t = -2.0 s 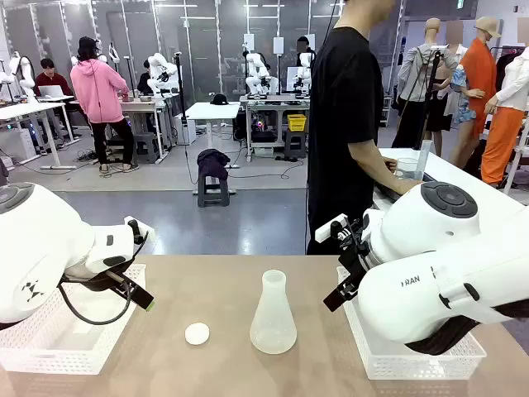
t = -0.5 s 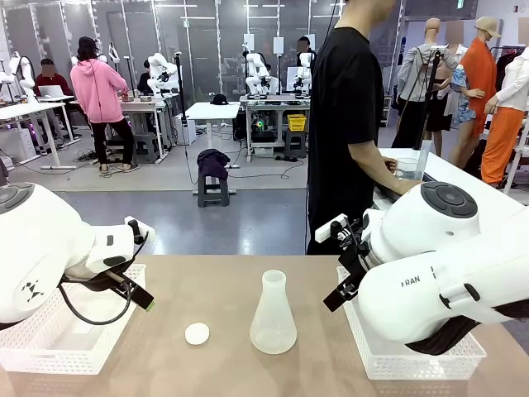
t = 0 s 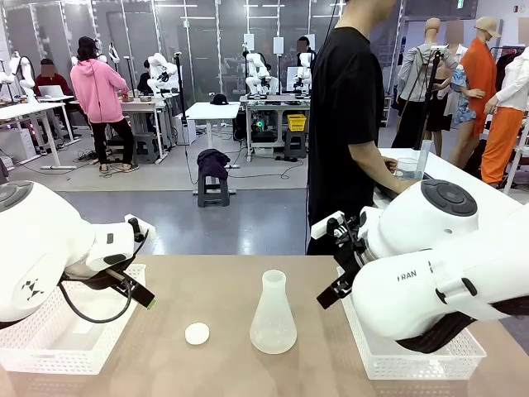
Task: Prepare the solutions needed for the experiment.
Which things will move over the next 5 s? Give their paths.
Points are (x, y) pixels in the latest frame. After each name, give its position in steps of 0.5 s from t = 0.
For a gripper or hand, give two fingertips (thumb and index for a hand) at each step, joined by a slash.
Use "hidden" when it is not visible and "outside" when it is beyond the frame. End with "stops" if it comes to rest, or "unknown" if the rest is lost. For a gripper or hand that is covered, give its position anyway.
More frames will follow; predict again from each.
clear graduated cylinder: (422, 165) (422, 165) (422, 165) hidden (398, 161) (344, 162) (281, 166) (233, 173) (223, 185) (221, 202) (210, 211)
clear plastic beaker: (406, 173) (406, 173) hidden hidden hidden (374, 170) (331, 176) (288, 184) (280, 199) (291, 221) (286, 225)
hand on the left: (420, 181)/(427, 189) outside outside outside outside (337, 172)/(340, 182) (287, 176)/(287, 186) (239, 181)/(236, 194) (230, 193)/(226, 208) (230, 212)/(225, 229) (220, 220)/(215, 239)
hand on the right: (395, 161)/(394, 169) (395, 161)/(394, 169) outside outside outside (369, 154)/(378, 157) (330, 158)/(340, 163) (292, 163)/(302, 171) (287, 175)/(297, 182) (299, 194)/(311, 203) (293, 197)/(305, 205)
robot's left gripper: (151, 305)/(124, 287) (170, 280)/(142, 276) (161, 221)/(143, 244) (158, 188)/(155, 225) (165, 195)/(163, 232) (162, 195)/(158, 232) (136, 194)/(138, 234) (129, 196)/(133, 238) stops
robot's right gripper: (350, 284)/(322, 304) (343, 261)/(311, 269) (333, 247)/(308, 232) (319, 240)/(304, 212) (320, 245)/(305, 217) (341, 258)/(324, 238) (404, 251)/(397, 260) (391, 229)/(391, 245) (387, 223)/(386, 241) (388, 224)/(387, 242) (388, 243)/(401, 263)

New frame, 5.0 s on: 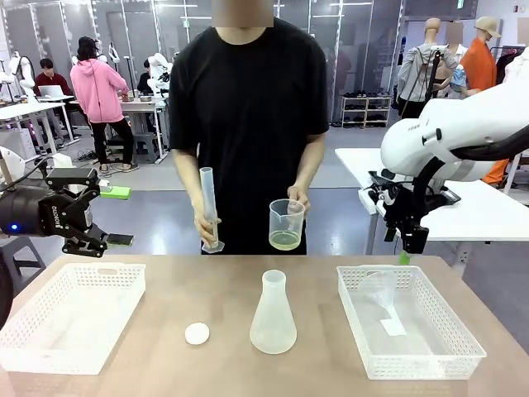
clear plastic funnel: (380, 294) (380, 294) (380, 294) (380, 294) (380, 294) (380, 294) (381, 294) (383, 290) (383, 281) (387, 254) (394, 217)
clear graduated cylinder: (210, 211) (201, 214) (201, 215) (205, 218) (210, 217) (211, 217) (213, 219) (216, 219) (220, 217) stops
clear plastic beaker: (286, 225) (283, 221) (282, 224) (282, 230) (285, 236) (281, 234) (280, 233) (283, 232) (286, 230) stops
hand on the left: (220, 220)/(215, 239) (212, 223)/(208, 241) (212, 223)/(209, 243) (216, 226)/(212, 245) (221, 227)/(218, 245) (222, 228)/(220, 245) (223, 229)/(221, 247) (226, 229)/(223, 247) (230, 228)/(227, 245) stops
robot's right gripper: (388, 243)/(401, 263) (384, 258)/(399, 277) (379, 268)/(395, 285) (378, 273)/(394, 288) (376, 276)/(393, 287) (378, 280)/(392, 288) (383, 287)/(388, 289) (390, 286)/(390, 286) (390, 282)/(391, 282) (391, 242)/(392, 243) (398, 207)/(399, 208)

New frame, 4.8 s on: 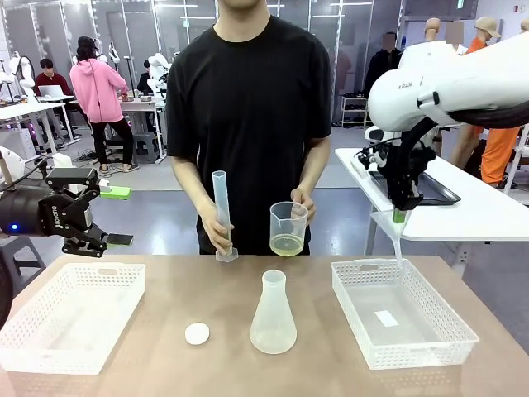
clear plastic funnel: (393, 229) (397, 199) (396, 195) (379, 191) (321, 172) (283, 178) (281, 195) (282, 198) (278, 211) (274, 225) (272, 231)
robot's right gripper: (397, 221)/(398, 223) (402, 190)/(402, 191) (402, 190)/(402, 192) (390, 188)/(390, 189) (329, 171)/(330, 173) (300, 186)/(301, 188) (300, 200)/(301, 202) (300, 203)/(302, 206) (295, 218)/(297, 220) (289, 229)/(291, 231) (288, 235)/(290, 237)

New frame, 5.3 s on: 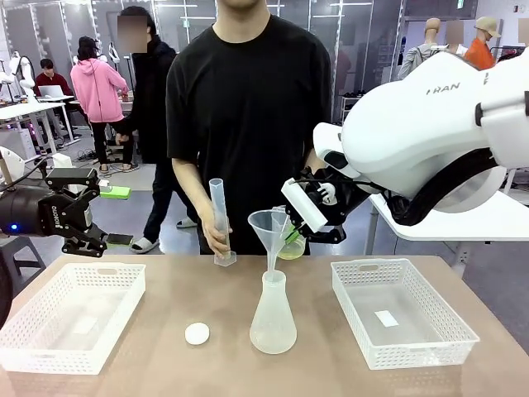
clear plastic funnel: (271, 234) (272, 244) (272, 254) (273, 265) stops
clear plastic beaker: (291, 233) (291, 232) (291, 232) (291, 231) (301, 231) (310, 231) (320, 231) (317, 227) (316, 226) stops
hand on the left: (231, 230)/(228, 248) (231, 230)/(228, 248) (231, 230)/(229, 248) (231, 230)/(229, 247) (225, 226)/(222, 245) (218, 222)/(216, 242) (212, 218)/(209, 240) (214, 220)/(209, 239) (217, 217)/(207, 235) (218, 215)/(207, 231) (219, 211)/(207, 229)
hand on the right: (299, 202)/(312, 211) (299, 200)/(312, 209) (298, 199)/(311, 206) (298, 198)/(311, 204) (306, 197)/(319, 205) (315, 197)/(327, 205) (323, 197)/(335, 205) (317, 194)/(326, 201) (308, 194)/(318, 199) (296, 194)/(308, 200) (291, 194)/(302, 199)
robot's right gripper: (285, 239)/(287, 241) (284, 250)/(285, 252) (283, 257)/(289, 264) (280, 252)/(295, 270) (280, 251)/(295, 270) (280, 251)/(295, 270) (282, 248)/(298, 267) (350, 223)/(367, 244) (391, 244)/(404, 266) (390, 248)/(401, 269) (403, 283)/(401, 291)

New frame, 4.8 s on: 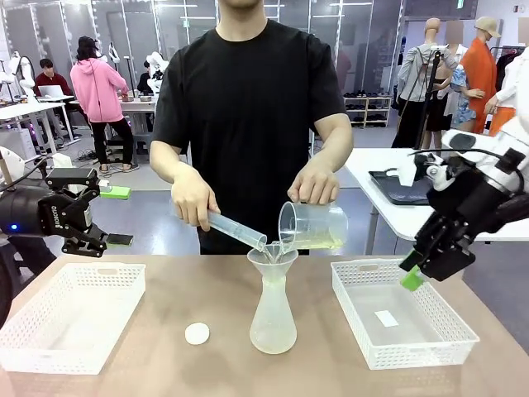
clear graduated cylinder: (220, 223) (219, 220) (218, 217) (220, 218) (222, 219) (221, 219) (217, 218) (219, 218) (250, 215) (315, 212) (339, 237)
clear plastic beaker: (312, 226) (313, 222) (311, 220) (311, 218) (311, 216) (311, 217) (309, 221) (314, 224) (344, 227) (384, 241) (390, 262)
hand on the left: (218, 213)/(207, 230) (219, 209)/(207, 227) (220, 206)/(206, 222) (221, 207)/(208, 224) (221, 208)/(211, 226) (221, 212)/(214, 230) (218, 222)/(217, 237) (222, 229)/(225, 242) (256, 224)/(259, 237) (325, 220)/(325, 234) (346, 244)/(344, 259)
hand on the right: (292, 195)/(303, 200) (289, 193)/(300, 197) (281, 193)/(291, 197) (286, 188)/(297, 193) (292, 183)/(302, 189) (298, 183)/(308, 190) (304, 192)/(315, 198) (311, 197)/(323, 202) (329, 199)/(342, 202) (367, 210)/(384, 213) (384, 232)/(400, 236)
robot's right gripper: (404, 270)/(406, 286) (392, 282)/(390, 285) (387, 286)/(378, 280) (370, 245)/(365, 223) (361, 241)/(357, 211) (361, 241)/(357, 214) (361, 241)/(357, 214) (361, 241)/(357, 214) (361, 241)/(357, 214) (361, 233)/(354, 208) (339, 207)/(322, 193)

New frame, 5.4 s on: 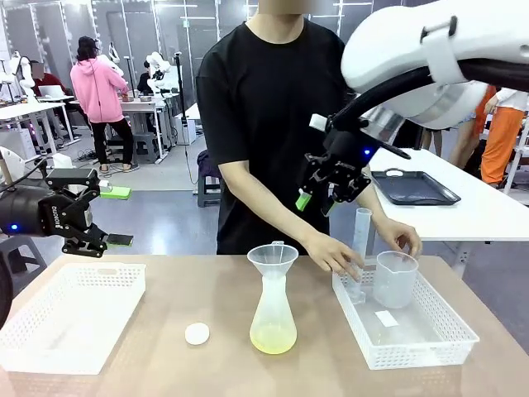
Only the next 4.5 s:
clear plastic funnel: (273, 265) (273, 265) (273, 265) (273, 265) (273, 265) (273, 265) (273, 265) (274, 264) (275, 260) (273, 244)
hand on the left: (363, 263)/(360, 279) (316, 253)/(312, 264) (269, 243)/(265, 249) (250, 242)/(246, 246) (250, 245)/(246, 249) (248, 246)/(244, 250) stops
hand on the right: (397, 250)/(413, 254) (363, 243)/(375, 251) (329, 237)/(336, 248) (317, 239)/(322, 250) (319, 246)/(324, 256) stops
robot's right gripper: (322, 214)/(300, 207) (322, 212)/(299, 207) (313, 220)/(290, 216) (298, 244)/(278, 242) (300, 256)/(280, 252) (298, 262)/(279, 258) (292, 265)/(282, 262) (287, 264)/(286, 264) (289, 260)/(288, 260) (287, 242)/(286, 242)

